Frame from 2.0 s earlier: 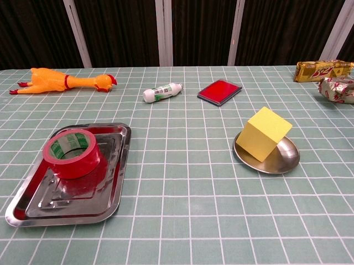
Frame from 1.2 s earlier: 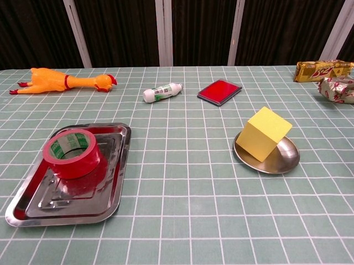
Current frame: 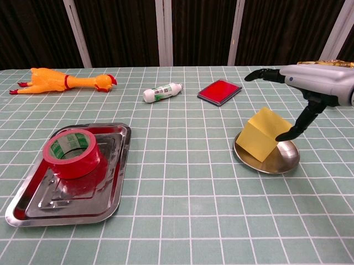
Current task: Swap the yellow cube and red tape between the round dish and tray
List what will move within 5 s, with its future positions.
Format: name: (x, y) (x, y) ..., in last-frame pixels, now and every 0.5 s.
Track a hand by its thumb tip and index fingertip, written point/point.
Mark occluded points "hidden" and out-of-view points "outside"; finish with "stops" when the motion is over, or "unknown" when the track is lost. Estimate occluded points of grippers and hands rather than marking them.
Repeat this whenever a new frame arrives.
yellow cube: (264, 134) (264, 134) (263, 133) (262, 128) (243, 108) (194, 104) (186, 125) stops
right robot hand: (276, 139)/(245, 79) (278, 146)/(247, 89) (277, 147)/(249, 102) (272, 141)/(250, 108) (253, 121)/(233, 86) (202, 114)/(185, 82) (200, 145)/(173, 97) (275, 100)/(248, 32) outside outside outside

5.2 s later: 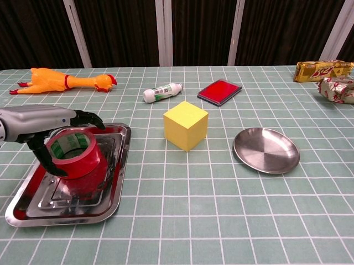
yellow cube: (186, 125) (186, 125) (186, 125) (186, 125) (186, 125) (186, 125) (186, 125) (186, 125) (186, 126) (183, 120) (146, 104)
red tape roll: (72, 153) (70, 154) (83, 147) (129, 146) (168, 172) (179, 182) stops
left robot hand: (67, 175)/(105, 129) (64, 176)/(99, 137) (80, 168)/(111, 132) (124, 169)/(157, 128) (159, 192)/(196, 151) (165, 156)/(203, 109) (175, 124)/(206, 82) (183, 133)/(208, 98) (186, 148)/(209, 116) (187, 138)/(205, 106) (146, 122)/(169, 88)

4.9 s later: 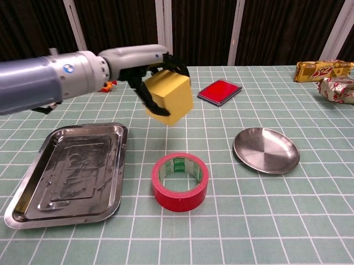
yellow cube: (168, 97) (59, 132) (55, 149) stops
red tape roll: (180, 182) (180, 182) (180, 182) (180, 182) (180, 182) (180, 182) (180, 182) (180, 183) (180, 182) (182, 163) (243, 124)
left robot hand: (169, 114)/(189, 79) (55, 153)/(87, 124) (46, 169)/(86, 130) (39, 142)/(77, 88) outside outside outside outside outside outside outside
right robot hand: outside outside outside outside (282, 179)/(233, 88) (187, 213)/(143, 128) (176, 207)/(141, 135) (185, 209)/(153, 145) (184, 203)/(157, 148) (185, 185)/(162, 137) (244, 139)/(225, 99)

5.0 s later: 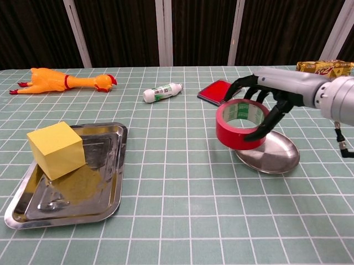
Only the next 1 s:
red tape roll: (243, 124) (271, 133) (267, 147)
right robot hand: (244, 139)/(225, 99) (273, 146)/(254, 109) (271, 160)/(250, 123)

